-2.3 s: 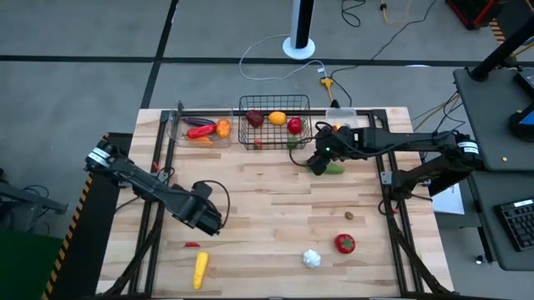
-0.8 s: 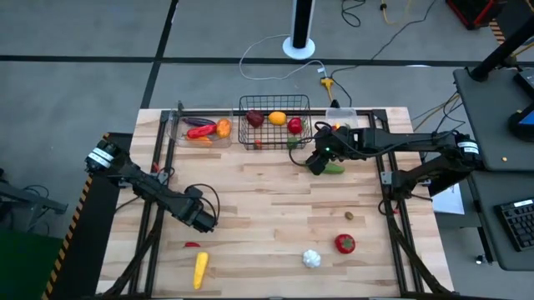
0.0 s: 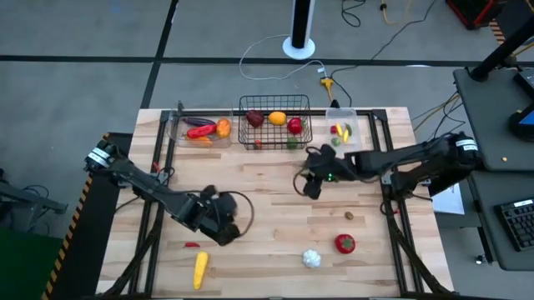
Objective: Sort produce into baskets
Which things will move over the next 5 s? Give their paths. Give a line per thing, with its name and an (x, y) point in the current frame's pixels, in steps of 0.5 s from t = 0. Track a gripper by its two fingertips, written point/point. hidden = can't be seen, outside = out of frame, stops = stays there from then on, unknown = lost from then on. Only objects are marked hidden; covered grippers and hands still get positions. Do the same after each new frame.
robot's left gripper: (231, 209)/(234, 214) (268, 218)/(269, 225) (273, 225)/(272, 232) (271, 214)/(271, 221) (272, 214)/(272, 221) (271, 214)/(271, 221) (271, 213)/(271, 222) (258, 215)/(259, 226) (257, 215)/(258, 227) (257, 214)/(259, 225) (255, 211)/(257, 222)
robot's right gripper: (300, 174)/(303, 167) (292, 197)/(292, 189) (289, 210)/(289, 200) (278, 224)/(275, 210) (269, 227)/(266, 214) (268, 221)/(266, 215) (268, 218)/(268, 217) (292, 183)/(293, 182) (329, 134)/(329, 133) (342, 130)/(345, 128) (336, 135)/(341, 130)

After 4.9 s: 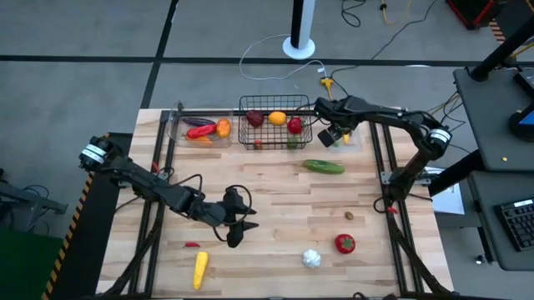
green cucumber: (324, 167) (324, 167) (324, 167) (324, 167) (324, 167) (324, 167) (319, 171) (303, 179) (284, 198) (268, 208) (255, 211)
robot's left gripper: (256, 214)/(258, 225) (237, 199)/(242, 209) (230, 194)/(235, 205) (218, 196)/(224, 206) (218, 194)/(224, 204) (220, 192)/(226, 202) (225, 192)/(231, 202) (229, 197)/(234, 209) (246, 229)/(244, 240) (246, 209)/(246, 220) (248, 204)/(248, 221)
robot's right gripper: (338, 133)/(343, 129) (329, 140)/(334, 135) (322, 165)/(323, 158) (316, 177)/(316, 164) (317, 173)/(318, 159) (316, 173)/(317, 161) (316, 172)/(316, 164) (300, 185)/(300, 177) (279, 205)/(277, 196) (269, 215)/(266, 204) (256, 217)/(253, 206)

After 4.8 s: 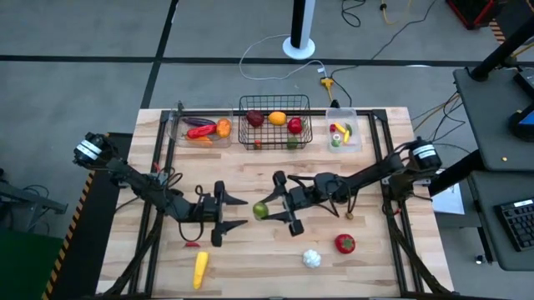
green cucumber: (260, 211) (249, 211) (249, 211) (244, 193) (232, 164) (214, 130) (206, 119) hidden hidden hidden (198, 118)
robot's left gripper: (248, 205)/(247, 221) (253, 206)/(254, 224) (254, 210)/(254, 219) (251, 202)/(252, 211) (233, 166)/(238, 173) (204, 137)/(210, 142) (190, 127)/(196, 133) (192, 125)/(196, 131) (192, 118)/(193, 125) (188, 117)/(189, 124) (187, 115)/(189, 123)
robot's right gripper: (261, 216)/(258, 205) (250, 218)/(247, 207) (250, 219)/(247, 205) (255, 212)/(252, 192) (268, 195)/(269, 176) (269, 197)/(270, 179) stops

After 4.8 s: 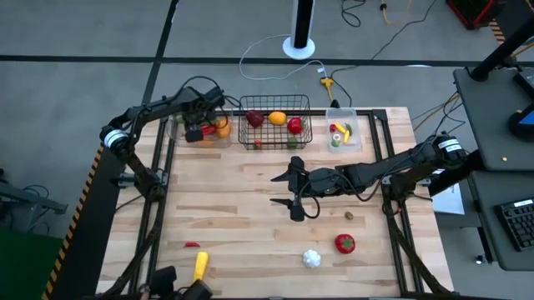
white garlic bulb: (311, 258) (311, 258) (311, 258) (311, 258) (311, 258) (311, 258) (311, 258) (311, 258) hidden hidden (298, 252)
robot's left gripper: (187, 116)/(188, 124) (188, 113)/(189, 122) (189, 111)/(191, 121) (203, 115)/(209, 124) (224, 153)/(229, 163) (228, 179)/(233, 192) (235, 190)/(240, 202) (238, 192)/(243, 204) (240, 193)/(245, 206) (241, 194)/(246, 206) (253, 210)/(255, 223)
robot's right gripper: (271, 198)/(271, 181) (271, 199)/(271, 181) (271, 199)/(271, 182) (273, 200)/(274, 183) (288, 222)/(286, 205) (305, 240)/(302, 223) (316, 261)/(314, 244) (318, 267)/(316, 252) (312, 269)/(309, 255) (309, 264)/(307, 259) (298, 258)/(298, 257)

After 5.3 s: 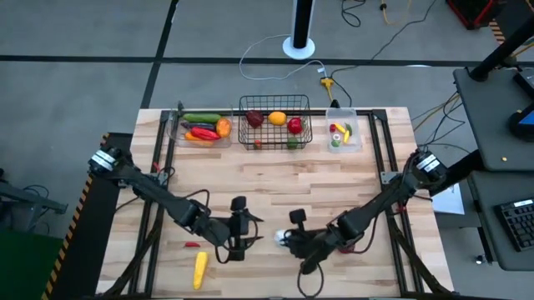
white garlic bulb: (282, 238) (268, 227) (267, 225) (265, 224) (264, 223) (262, 223) (241, 177) (221, 138) hidden hidden hidden
robot's left gripper: (263, 222)/(263, 236) (266, 221)/(266, 235) (267, 219)/(267, 233) (267, 224)/(267, 227) (264, 226)/(264, 227) (257, 224)/(257, 224) (241, 180)/(241, 180) (215, 131)/(215, 132) (204, 122)/(204, 122) stops
robot's right gripper: (281, 243)/(281, 242) (266, 231)/(266, 230) (264, 228)/(264, 227) (265, 227)/(265, 226) (265, 229)/(264, 224) (266, 230)/(265, 221) (269, 226)/(268, 217) (269, 226)/(269, 216) (268, 223)/(268, 213) stops

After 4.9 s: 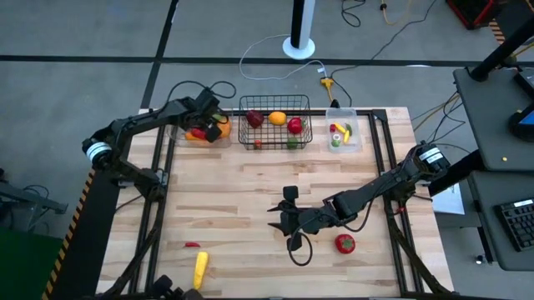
robot's left gripper: (204, 120)/(204, 121) (200, 121)/(201, 122) (210, 133)/(212, 135) (222, 175)/(223, 177) (224, 179)/(226, 181) stops
robot's right gripper: (268, 222)/(268, 211) (270, 221)/(269, 209) (282, 216)/(282, 204) (299, 218)/(301, 208) (326, 238)/(326, 225) (346, 256)/(344, 234) (348, 258)/(347, 235) (351, 256)/(350, 234) (347, 255)/(346, 233) (343, 255)/(342, 235) (336, 254)/(336, 238)

